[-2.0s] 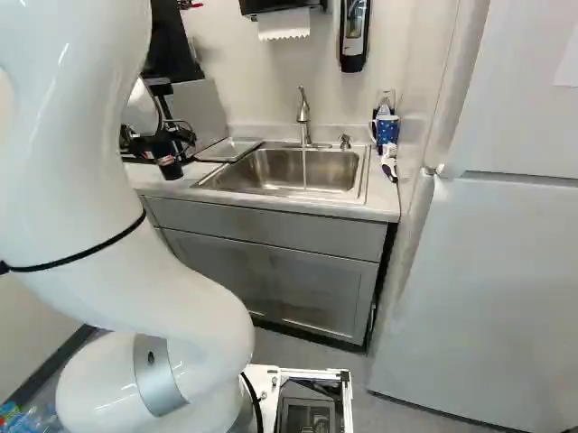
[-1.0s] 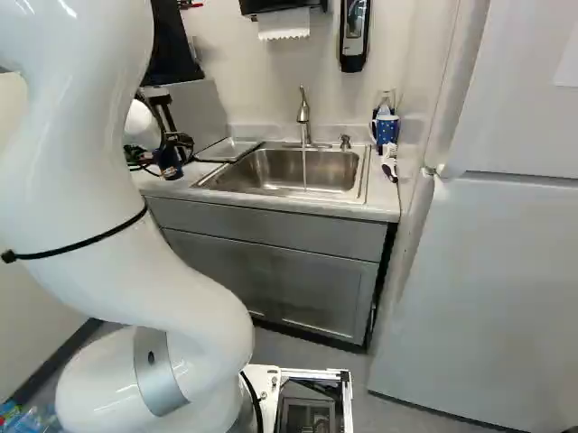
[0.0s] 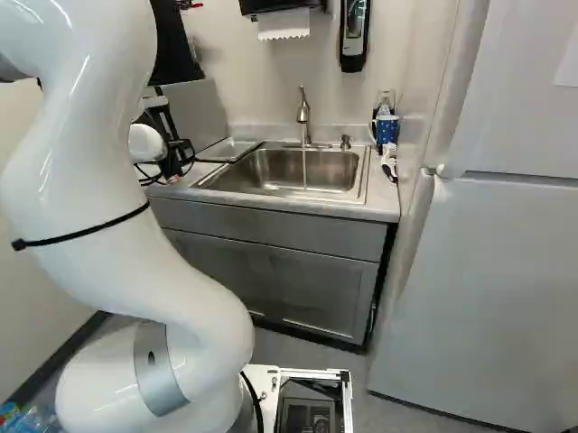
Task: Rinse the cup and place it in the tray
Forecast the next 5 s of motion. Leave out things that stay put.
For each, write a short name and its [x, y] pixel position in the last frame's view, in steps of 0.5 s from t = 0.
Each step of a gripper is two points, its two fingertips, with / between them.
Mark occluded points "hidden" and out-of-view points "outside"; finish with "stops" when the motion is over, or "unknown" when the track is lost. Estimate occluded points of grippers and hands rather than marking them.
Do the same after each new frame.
dark blue cup: [168, 161] [168, 161] [168, 161] [169, 161] [170, 161] [176, 157] [187, 149] [198, 141] [211, 134] [224, 128] [239, 126]
black robot gripper: [146, 158]/[187, 156] [147, 161]/[188, 159] [149, 162]/[188, 161] [152, 162]/[185, 161] [156, 162]/[183, 161] [163, 156]/[188, 156] [174, 148]/[198, 148] [185, 139]/[209, 139] [198, 132]/[223, 132] [212, 126]/[236, 126] [227, 124]/[250, 124]

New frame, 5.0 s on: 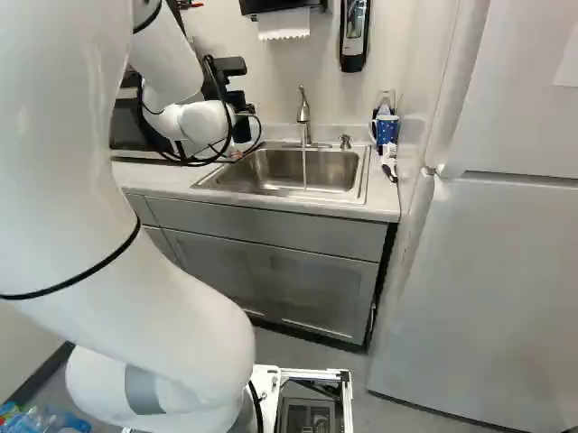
dark blue cup: [239, 126] [254, 131] [268, 136] [276, 143] [281, 150] [290, 157] [297, 161] [302, 162] stops
black robot gripper: [227, 124]/[250, 124] [242, 129]/[265, 129] [256, 134]/[278, 134] [264, 141]/[287, 141] [269, 148]/[292, 148] [278, 156]/[300, 156] [285, 160]/[308, 160] [290, 161]/[312, 161] stops

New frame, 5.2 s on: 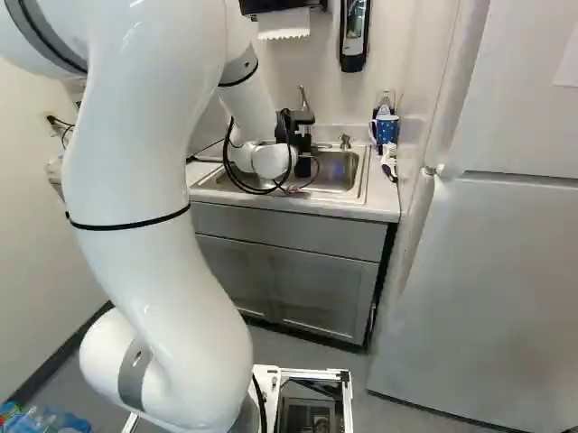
dark blue cup: [302, 162] [302, 162] [302, 162] [302, 162] [302, 162] [302, 162] [302, 162] [301, 162] [299, 162] [287, 162] [275, 159]
black robot gripper: [290, 161]/[312, 161] [290, 161]/[312, 161] [290, 161]/[312, 161] [290, 161]/[312, 161] [290, 161]/[312, 161] [290, 161]/[312, 161] [290, 161]/[312, 161] [289, 161]/[312, 161] [287, 161]/[310, 161] [275, 161]/[298, 161] [264, 157]/[286, 157]

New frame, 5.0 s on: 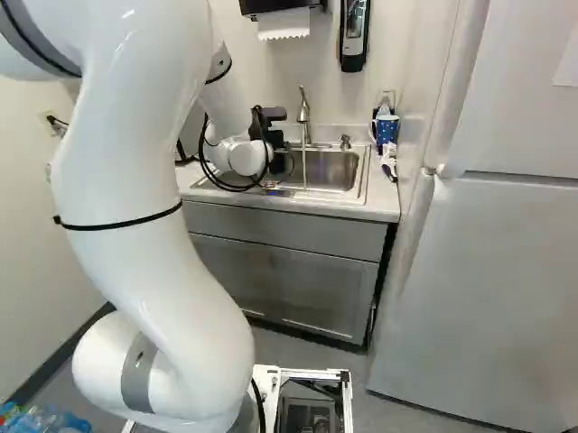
dark blue cup: [275, 159] [270, 150] [265, 143] [260, 137] [257, 135] [255, 133] [253, 130] [253, 128] [254, 126] stops
black robot gripper: [264, 157]/[286, 157] [259, 148]/[281, 148] [254, 141]/[276, 141] [248, 135]/[271, 135] [246, 132]/[269, 133] [245, 128]/[267, 134] [245, 123]/[264, 134] [247, 120]/[263, 135] [250, 116]/[262, 135] [253, 113]/[261, 134] [257, 112]/[259, 134]

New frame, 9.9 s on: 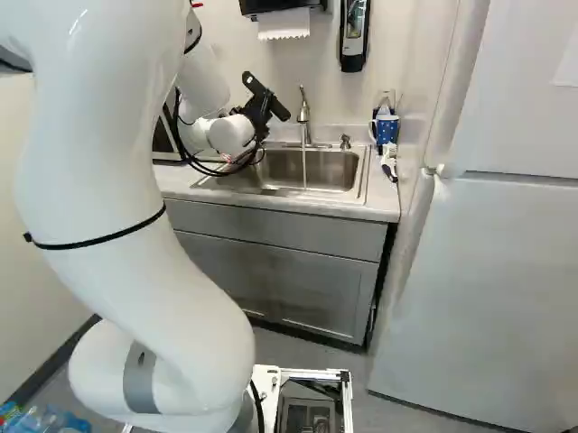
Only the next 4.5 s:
dark blue cup: [253, 128] [254, 131] [255, 132] [256, 133] [256, 132] [247, 124] [237, 123] [230, 127] [227, 133] [227, 138]
black robot gripper: [246, 118]/[263, 135] [245, 124]/[265, 135] [245, 127]/[266, 134] [245, 131]/[267, 133] [244, 132]/[267, 130] [235, 123]/[258, 121] [225, 123]/[248, 121] [218, 127]/[240, 125] [215, 132]/[238, 131] [215, 137]/[238, 136]

